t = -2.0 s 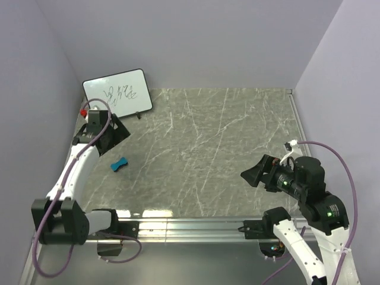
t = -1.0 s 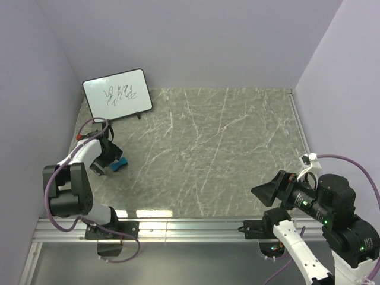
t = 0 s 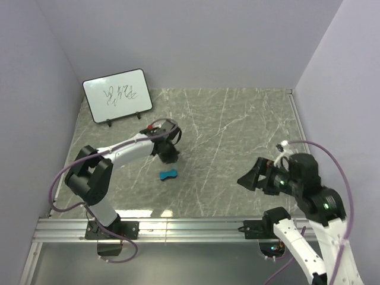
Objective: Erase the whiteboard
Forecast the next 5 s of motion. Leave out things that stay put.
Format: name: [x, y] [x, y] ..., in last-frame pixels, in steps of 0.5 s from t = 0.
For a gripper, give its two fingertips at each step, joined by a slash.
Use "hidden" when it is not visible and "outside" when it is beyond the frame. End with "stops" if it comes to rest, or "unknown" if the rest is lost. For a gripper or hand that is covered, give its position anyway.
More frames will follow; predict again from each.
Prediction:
blue bone-shaped eraser: [168, 175] [168, 175] [168, 175] [168, 175] [166, 174] [165, 174] [163, 173] [188, 164] [204, 162] [213, 163] [207, 157]
robot's left gripper: [174, 161]/[175, 160] [155, 143]/[167, 134] [123, 150]/[135, 140] [120, 150]/[132, 140] [120, 154]/[132, 144] [122, 156]/[134, 147] [121, 157]/[134, 147] [111, 155]/[124, 143] [99, 133]/[110, 121] [94, 108]/[102, 100] [82, 102]/[90, 95]
robot's right gripper: [238, 180]/[253, 184] [191, 175]/[209, 177] [164, 169]/[180, 181] [162, 167]/[175, 179] [162, 166]/[174, 177] [162, 170]/[173, 180] [163, 173]/[165, 175] [190, 164]/[190, 164] [207, 162]/[207, 162] [216, 164]/[216, 164] [210, 157]/[210, 157]

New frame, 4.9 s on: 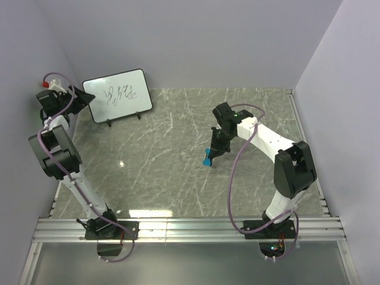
small whiteboard: [118, 96] [118, 96] [119, 96] [126, 99] [139, 107] [158, 130] [170, 146] [170, 149] [168, 152] [164, 152] [161, 151]
blue bone-shaped eraser: [208, 157] [203, 155] [204, 158] [208, 164] [212, 170] [217, 171] [219, 170] [218, 165] [214, 155] [196, 152] [170, 151]
robot's left gripper: [85, 103]/[93, 96] [89, 104]/[96, 98] [105, 102]/[110, 96] [111, 104]/[115, 100] [125, 112]/[130, 108] [141, 132]/[147, 128] [153, 155]/[162, 149] [149, 153]/[159, 148] [144, 156]/[151, 152] [147, 156]/[148, 156] [147, 155]/[148, 155]
robot's right gripper: [210, 157]/[210, 157] [205, 154]/[205, 154] [206, 158]/[206, 158] [211, 165]/[211, 165] [215, 170]/[215, 170] [221, 173]/[221, 173] [222, 170]/[222, 170] [222, 166]/[222, 166] [217, 157]/[217, 157] [200, 146]/[200, 146] [168, 158]/[168, 158]

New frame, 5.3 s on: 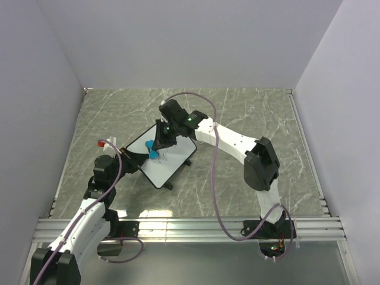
blue bone-shaped eraser: [151, 150] [155, 150] [167, 161] [164, 161] [160, 158] [169, 161] [156, 144] [168, 144] [174, 144] [164, 138] [176, 136]
robot's right gripper: [153, 148]/[153, 148] [157, 149]/[157, 149] [174, 164]/[174, 164] [168, 159]/[168, 159] [157, 154]/[157, 154] [177, 166]/[177, 166] [155, 140]/[155, 140] [164, 140]/[164, 140] [185, 149]/[185, 149] [158, 135]/[158, 135] [179, 138]/[179, 138]

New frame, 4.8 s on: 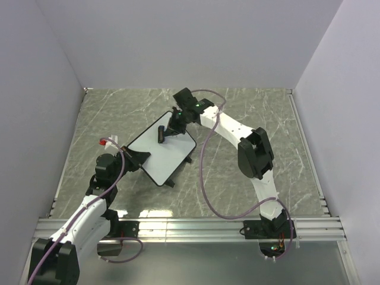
blue bone-shaped eraser: [162, 134] [202, 141] [203, 140] [203, 140] [203, 140] [203, 140] [203, 140] [193, 138] [157, 134] [162, 133] [183, 134]
robot's right gripper: [165, 135]/[165, 135] [187, 138]/[187, 138] [192, 129]/[202, 134] [204, 136]/[215, 139] [202, 137]/[213, 140] [199, 140]/[208, 142] [203, 142]/[206, 143] [196, 138]/[200, 138] [155, 135]/[159, 136] [159, 134]/[163, 136] [182, 136]/[185, 137]

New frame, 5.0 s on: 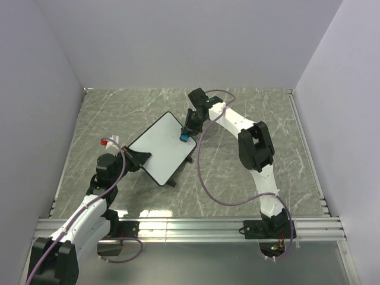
blue bone-shaped eraser: [185, 134] [179, 135] [166, 135] [172, 141] [150, 143] [165, 146] [209, 153] [227, 162] hidden hidden hidden
robot's right gripper: [182, 136]/[186, 137] [169, 135]/[173, 136] [164, 137]/[168, 138] [171, 144]/[175, 144] [147, 144]/[151, 144] [160, 149]/[164, 150] [215, 154]/[219, 155] [222, 160]/[241, 164] [181, 181]/[195, 177] [177, 196]/[186, 192] [177, 189]/[177, 189]

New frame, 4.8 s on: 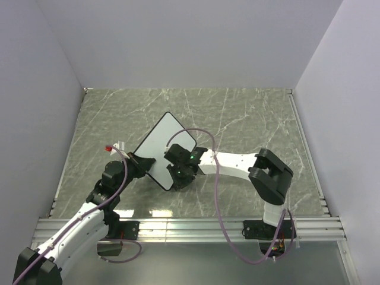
small whiteboard: [165, 151] [166, 148] [167, 138] [165, 134] [165, 134] [169, 136] [172, 138] [171, 140] stops
robot's left gripper: [153, 160]/[154, 160] [154, 159]/[154, 159] [157, 146]/[157, 146] [157, 144]/[158, 144] [158, 148]/[159, 147] [167, 153]/[167, 152] [168, 158]/[172, 157] [166, 167]/[176, 165] [164, 170]/[179, 168] [163, 165]/[181, 163] [154, 170]/[173, 166]
robot's right gripper: [177, 189]/[179, 187] [177, 188]/[178, 187] [182, 172]/[184, 172] [195, 145]/[195, 145] [193, 146]/[193, 146] [201, 147]/[201, 147] stops

